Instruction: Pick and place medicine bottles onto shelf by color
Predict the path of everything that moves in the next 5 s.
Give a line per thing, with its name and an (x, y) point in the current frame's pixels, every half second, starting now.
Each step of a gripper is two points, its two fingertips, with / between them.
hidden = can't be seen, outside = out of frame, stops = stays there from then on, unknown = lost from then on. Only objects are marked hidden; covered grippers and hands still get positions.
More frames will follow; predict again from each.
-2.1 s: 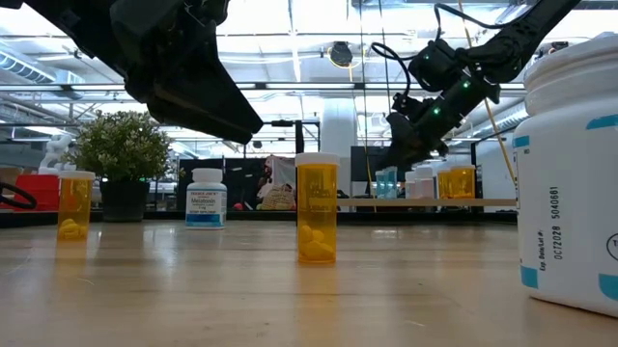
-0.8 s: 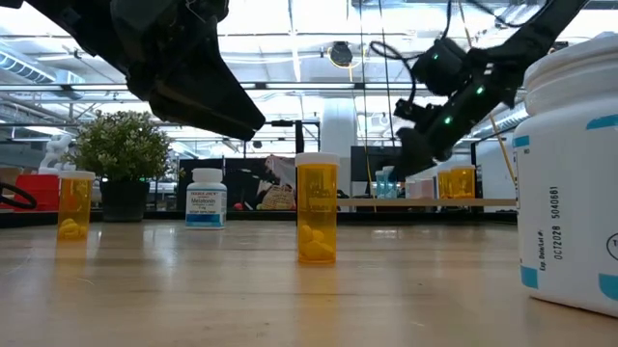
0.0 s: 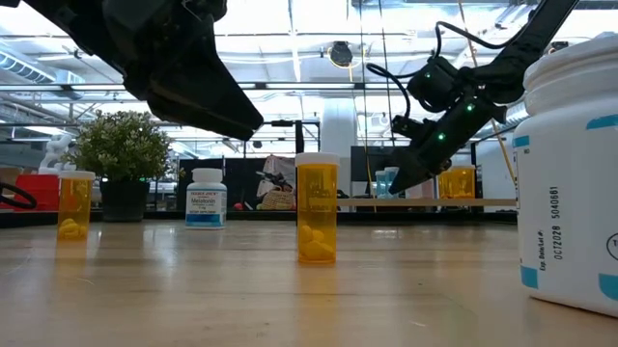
robot's left gripper: (252, 136)/(260, 126) (252, 136)/(260, 126) (252, 136)/(260, 126) (252, 136)/(260, 126) (252, 135)/(261, 126) (252, 135)/(261, 126) (251, 137)/(259, 128) (270, 113)/(280, 96) (278, 4)/outside outside (323, 48)/(329, 13)
robot's right gripper: (392, 192)/(394, 191) (394, 189)/(397, 188) (395, 188)/(398, 187) (397, 189)/(399, 188) (399, 188)/(401, 187) (395, 185)/(398, 184) (400, 149)/(402, 149) (425, 69)/(426, 71) (431, 70)/(432, 72) (428, 65)/(428, 68) (431, 83)/(431, 86)

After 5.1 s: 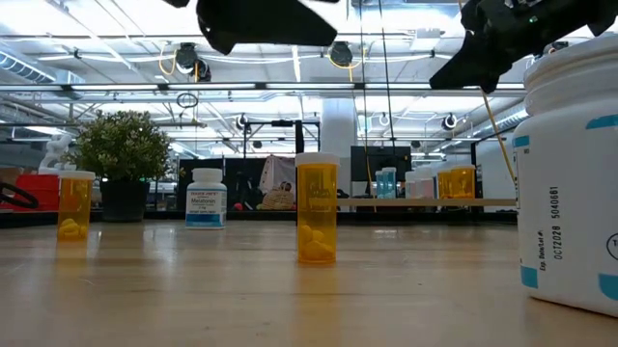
orange pill bottle with white cap: (317, 208) (317, 208) (317, 208) (317, 208) (317, 208) (317, 208) (317, 208) (317, 208) (317, 208) (319, 208) (302, 158)
robot's left gripper: (331, 43)/(337, 6) (332, 45)/(333, 7) (290, 91)/(277, 62) (323, 137)/(323, 128) (317, 150)/(321, 140) (319, 180)/(322, 180) (307, 193)/(310, 204) (302, 225)/(305, 237) (315, 276)/(317, 294) (321, 277)/(322, 286) (313, 196)/(313, 199)
robot's right gripper: (431, 82)/(432, 85) (433, 91)/(433, 94) (432, 86)/(432, 89) (433, 86)/(433, 90) (432, 86)/(432, 89) (432, 86)/(432, 89) (432, 86)/(432, 89) (432, 86)/(432, 89) (432, 85)/(432, 88) (427, 74)/(427, 79) (383, 16)/(381, 23)

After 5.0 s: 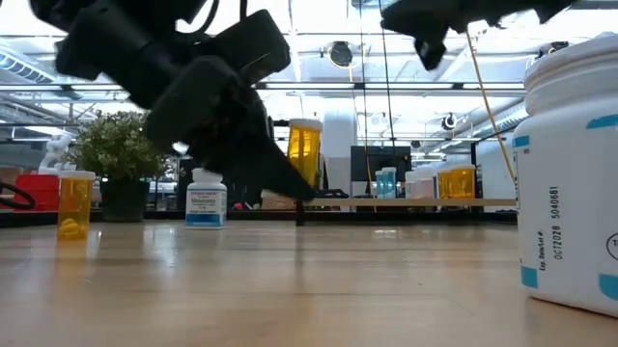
orange pill bottle with white cap: (302, 158) (293, 130) (289, 137) (294, 132) (294, 132) (301, 130) (335, 119) (353, 111) (354, 120) (355, 168) (356, 180)
robot's left gripper: (313, 196)/(313, 199) (297, 164)/(300, 163) (294, 169)/(298, 168) (299, 164)/(303, 162) (300, 163)/(304, 161) (300, 164)/(304, 161) (293, 161)/(311, 153) (300, 161)/(318, 155) (303, 161)/(322, 156) (302, 163)/(321, 158) (300, 165)/(319, 161)
robot's right gripper: (383, 16)/(381, 23) (337, 57)/(334, 64) (303, 92)/(298, 105) (301, 96)/(298, 107) (299, 109)/(296, 118) (299, 108)/(296, 115) (333, 106)/(330, 113) (353, 77)/(354, 80) (353, 109)/(355, 111) (353, 157)/(354, 158) (355, 169)/(357, 170)

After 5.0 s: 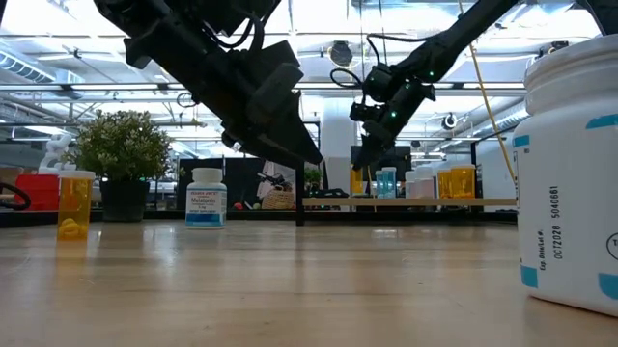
robot's left gripper: (300, 165)/(319, 161) (300, 165)/(319, 161) (300, 165)/(319, 161) (300, 165)/(318, 161) (300, 165)/(318, 161) (300, 165)/(319, 161) (300, 166)/(319, 161) (300, 166)/(319, 161) (300, 165)/(318, 161) (298, 155)/(313, 148) (204, 138)/(204, 134)
robot's right gripper: (355, 169)/(357, 170) (357, 172)/(359, 172) (355, 175)/(358, 176) (355, 176)/(358, 177) (356, 177)/(359, 177) (355, 176)/(360, 177) (356, 170)/(361, 170) (356, 170)/(361, 170) (361, 137)/(366, 141) (403, 72)/(403, 82) (421, 75)/(415, 85)

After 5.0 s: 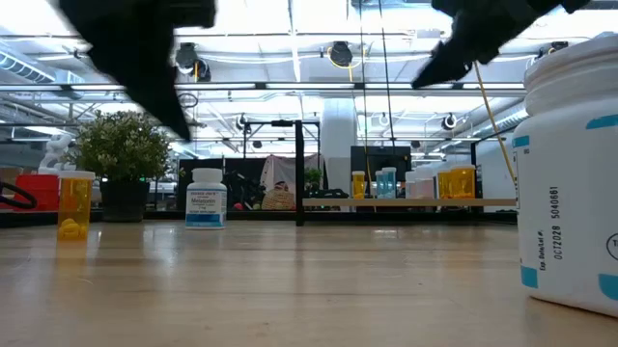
orange pill bottle with white cap: (74, 205) (74, 205) (74, 205) (74, 205) (74, 205) (74, 205) (75, 205) (93, 202) (151, 179) (232, 136) (242, 141)
robot's left gripper: (204, 138)/(204, 134) (111, 137)/(106, 133) (80, 116)/(66, 113) (37, 194)/(22, 201) (71, 235)/(57, 239) (85, 235)/(67, 241) (82, 239)/(72, 243) (93, 233)/(85, 237) (155, 209)/(150, 214) (236, 165)/(237, 164) (242, 188)/(245, 188)
robot's right gripper: (421, 75)/(415, 85) (426, 90)/(416, 96) (425, 88)/(416, 95) (407, 82)/(400, 90) (405, 81)/(397, 87) (404, 81)/(397, 86) (404, 80)/(396, 86) (388, 59)/(384, 70) (335, 79)/(338, 94) (275, 90)/(278, 107) (256, 82)/(260, 98)

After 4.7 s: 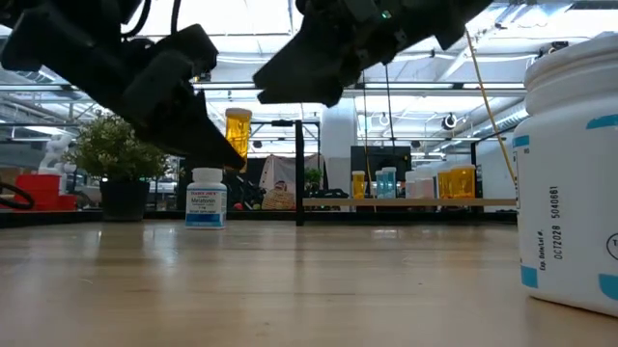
orange pill bottle with white cap: (237, 140) (246, 142) (252, 146) (252, 148) (252, 149) (264, 137) (297, 108) (340, 110) (360, 142) (359, 160) (364, 173)
robot's left gripper: (241, 166)/(244, 165) (246, 186)/(249, 186) (259, 171)/(262, 170) (257, 177)/(259, 177) (257, 176)/(260, 176) (252, 179)/(263, 172) (241, 181)/(254, 162) stops
robot's right gripper: (259, 84)/(264, 101) (257, 84)/(260, 99) (251, 105)/(256, 117) (249, 116)/(252, 126) (251, 119)/(252, 125) (255, 122)/(256, 128) (294, 88)/(294, 94) (342, 85)/(343, 89) (357, 127)/(359, 129) (354, 143)/(356, 145) (361, 157)/(363, 158)

